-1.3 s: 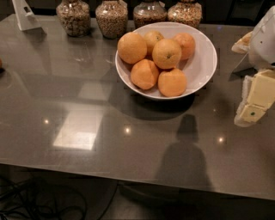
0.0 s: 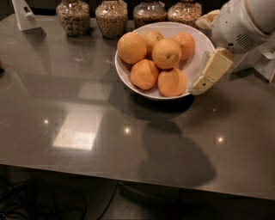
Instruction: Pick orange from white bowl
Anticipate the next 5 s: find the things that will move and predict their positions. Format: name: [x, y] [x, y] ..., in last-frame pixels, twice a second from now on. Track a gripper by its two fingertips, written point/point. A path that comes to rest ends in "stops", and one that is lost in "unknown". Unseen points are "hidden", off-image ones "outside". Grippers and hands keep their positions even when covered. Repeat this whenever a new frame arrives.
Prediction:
robot gripper: [192, 92]/[197, 23] [183, 86]/[188, 19] [175, 79]/[180, 15] [171, 75]/[173, 15] [176, 77]/[170, 21] [173, 73]/[169, 25] [171, 69]/[167, 28] [167, 69]/[164, 29] [165, 70]/[162, 35] [164, 70]/[163, 39] [164, 70]/[164, 40]

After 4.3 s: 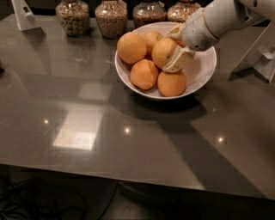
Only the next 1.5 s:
orange with green stem spot: [166, 53] [166, 54] [172, 52] [178, 51]
reddish orange: [183, 48] [184, 49] [187, 56] [190, 63]
robot gripper: [164, 70]/[162, 39] [164, 70]/[164, 40] [169, 69]/[171, 38] [175, 68]/[177, 37]

